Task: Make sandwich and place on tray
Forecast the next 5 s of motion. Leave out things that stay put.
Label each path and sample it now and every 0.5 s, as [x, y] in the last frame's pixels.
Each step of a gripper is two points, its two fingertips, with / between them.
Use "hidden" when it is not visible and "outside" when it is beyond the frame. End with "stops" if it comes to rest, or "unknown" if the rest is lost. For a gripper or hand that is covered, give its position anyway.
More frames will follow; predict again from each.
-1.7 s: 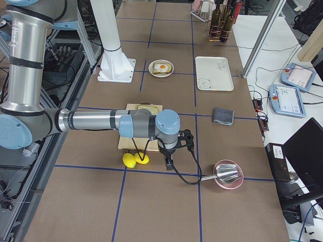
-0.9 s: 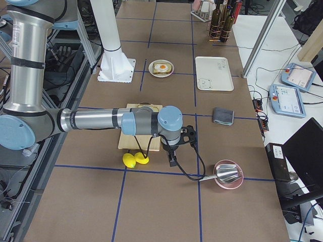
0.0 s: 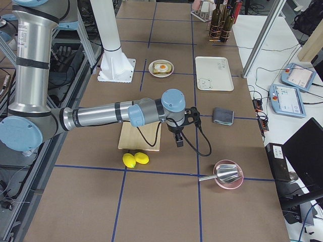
plain bread slice: hidden hidden [148, 113] [148, 113] [148, 113] [148, 113] [148, 113] [148, 113] [149, 109] [153, 97] [159, 81]
robot's right gripper: [174, 127]/[179, 144] [172, 119]/[174, 134] [164, 111]/[163, 125] [154, 110]/[154, 122] [150, 113]/[150, 121] [148, 116]/[148, 122] [147, 117]/[147, 122] [146, 119]/[147, 121] [147, 116]/[147, 117] [149, 102]/[149, 103] [159, 80]/[159, 81]

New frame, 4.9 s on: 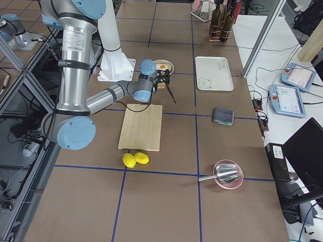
plain bread slice: [158, 83] [160, 75] [161, 68] [162, 63] stops
robot's left gripper: outside outside outside outside outside outside outside outside [186, 9]/[182, 11] [179, 29]/[178, 30] [169, 49]/[168, 50]
robot's right gripper: [156, 87]/[156, 87] [162, 68]/[162, 69] [162, 65]/[162, 66] [162, 66]/[162, 67] [165, 64]/[165, 71] [178, 69]/[179, 79] [190, 93]/[195, 103] [191, 125]/[199, 138] [179, 148]/[184, 165] [176, 151]/[180, 168] [176, 151]/[180, 168]

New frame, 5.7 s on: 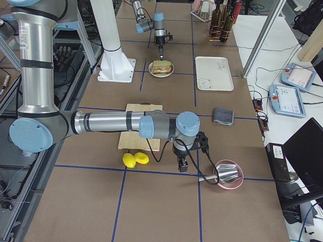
plain bread slice: [161, 64] [161, 64] [161, 64] [161, 64] [161, 64] [162, 63] [163, 61] [178, 56] [192, 53] [205, 56] [209, 60]
round white plate: [161, 69] [161, 69] [161, 69] [161, 69] [161, 69] [161, 68] [163, 66] [178, 61] [192, 58] [206, 61] [210, 65]
bread slice with fried egg: [161, 69] [161, 69] [161, 69] [161, 69] [161, 69] [162, 68] [163, 66] [178, 61] [193, 58] [206, 60] [210, 65]
robot's left gripper: [161, 60]/[161, 61] [161, 61]/[161, 62] [161, 61]/[161, 61] [161, 62]/[161, 62] [161, 62]/[161, 63] [160, 62]/[160, 62] [163, 59]/[163, 59] [175, 52]/[175, 52] [191, 50]/[191, 51] [205, 52]/[205, 53] [211, 57]/[211, 57]

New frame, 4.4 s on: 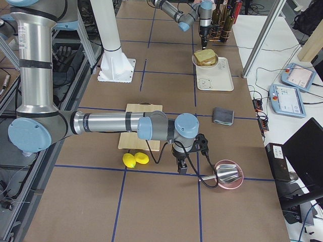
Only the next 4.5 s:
plain bread slice: [205, 55] [209, 60] [212, 64] stops
round white plate: [205, 60] [209, 64] [213, 69] stops
bread slice with fried egg: [206, 59] [210, 64] [213, 68] stops
robot's left gripper: [203, 52]/[203, 52] [211, 56]/[211, 56] [212, 59]/[212, 59] [212, 58]/[213, 60] [213, 50]/[214, 54] [207, 33]/[206, 37] [201, 10]/[198, 15] [189, 0]/[187, 4] outside outside

